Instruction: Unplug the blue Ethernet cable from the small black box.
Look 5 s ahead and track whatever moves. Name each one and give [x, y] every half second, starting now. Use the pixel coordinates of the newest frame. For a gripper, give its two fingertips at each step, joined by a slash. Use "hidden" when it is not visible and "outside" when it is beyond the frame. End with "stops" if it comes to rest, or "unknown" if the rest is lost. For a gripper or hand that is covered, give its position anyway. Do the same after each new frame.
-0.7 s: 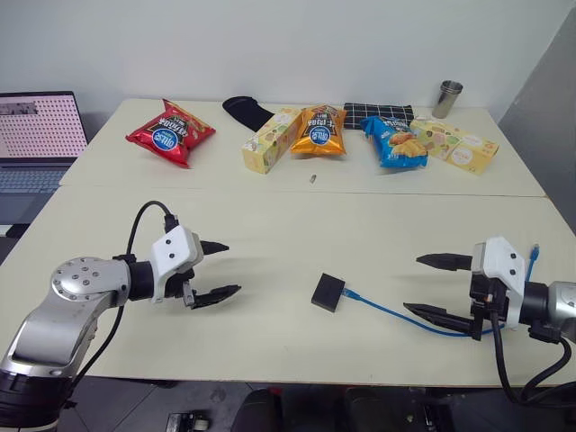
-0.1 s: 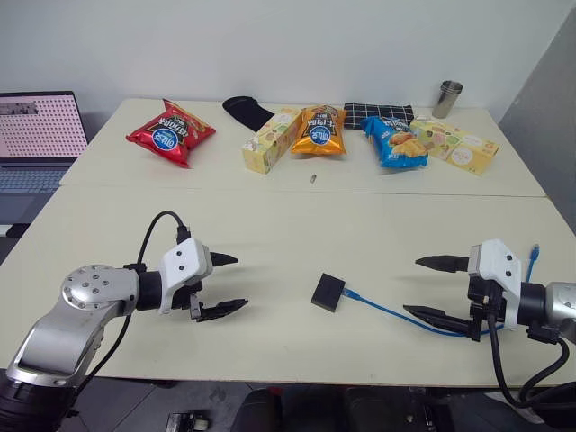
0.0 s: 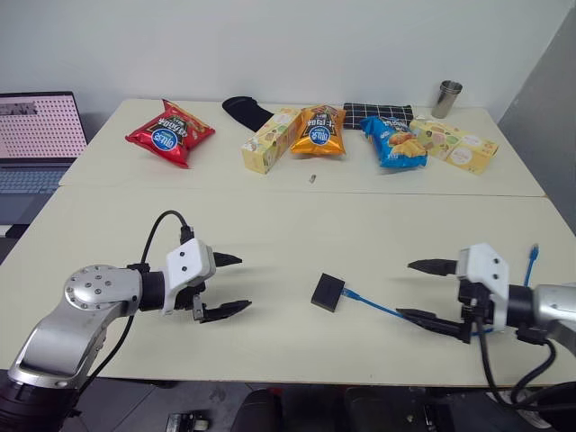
small black box: [328, 293] [328, 293] [329, 293] [314, 271] [295, 256] [293, 260] [296, 269] [297, 270] [296, 275] [295, 277] [291, 278]
blue Ethernet cable: [462, 334] [462, 334] [463, 334] [444, 305] [425, 278] [423, 279] [427, 286] [427, 281] [426, 283] [425, 284] [428, 295]
left gripper: [243, 261]/[252, 302] [257, 273]/[263, 316] [265, 276]/[271, 318] [277, 258]/[289, 288] [291, 249]/[298, 265] [296, 254]/[298, 264] [299, 262]/[299, 269] [300, 265]/[299, 271] [298, 270]/[297, 277] [296, 272]/[296, 279] [293, 273]/[292, 280]
right gripper: [408, 265]/[395, 310] [373, 272]/[362, 303] [351, 282]/[345, 297] [332, 260]/[331, 268] [313, 240]/[314, 249] [315, 237]/[315, 251] [325, 235]/[321, 256] [320, 251]/[316, 273] [318, 259]/[313, 278] [316, 262]/[312, 280] [325, 263]/[321, 276]

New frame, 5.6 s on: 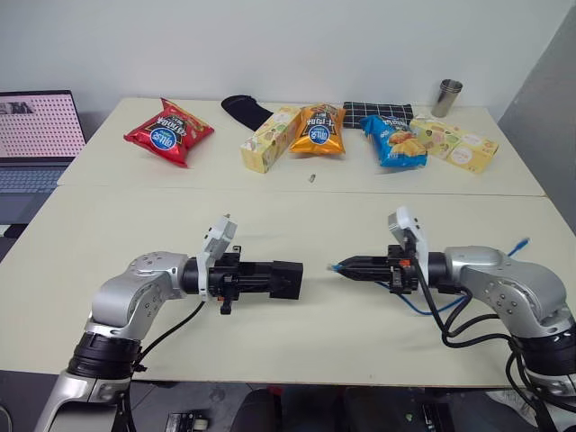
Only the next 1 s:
small black box: [286, 280] [276, 247] [242, 206]
blue Ethernet cable: [432, 311] [444, 287] [446, 282]
left gripper: [289, 274]/[288, 282] [277, 241]/[280, 249] [242, 202]/[248, 208]
right gripper: [337, 264]/[336, 270] [367, 220]/[363, 225] [356, 206]/[341, 228]

